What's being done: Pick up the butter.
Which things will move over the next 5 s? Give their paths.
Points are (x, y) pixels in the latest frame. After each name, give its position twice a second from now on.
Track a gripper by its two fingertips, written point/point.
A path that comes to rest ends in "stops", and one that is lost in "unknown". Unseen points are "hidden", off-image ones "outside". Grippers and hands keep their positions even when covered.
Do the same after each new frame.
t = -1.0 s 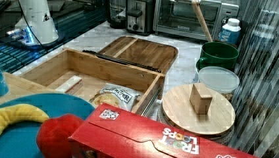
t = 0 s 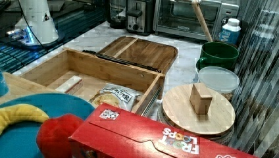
black robot gripper: outside outside outside outside (84, 42)/(99, 45) (56, 51)/(88, 57) (53, 61)/(85, 69) (54, 71)/(83, 79) (54, 82)/(81, 90) (57, 85)/(77, 92) (60, 89)/(74, 94)

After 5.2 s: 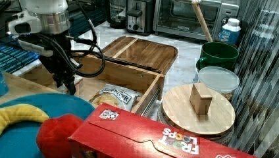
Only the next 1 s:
black robot gripper: (61, 90)/(72, 95) (62, 88)/(75, 92) (64, 85)/(78, 89)

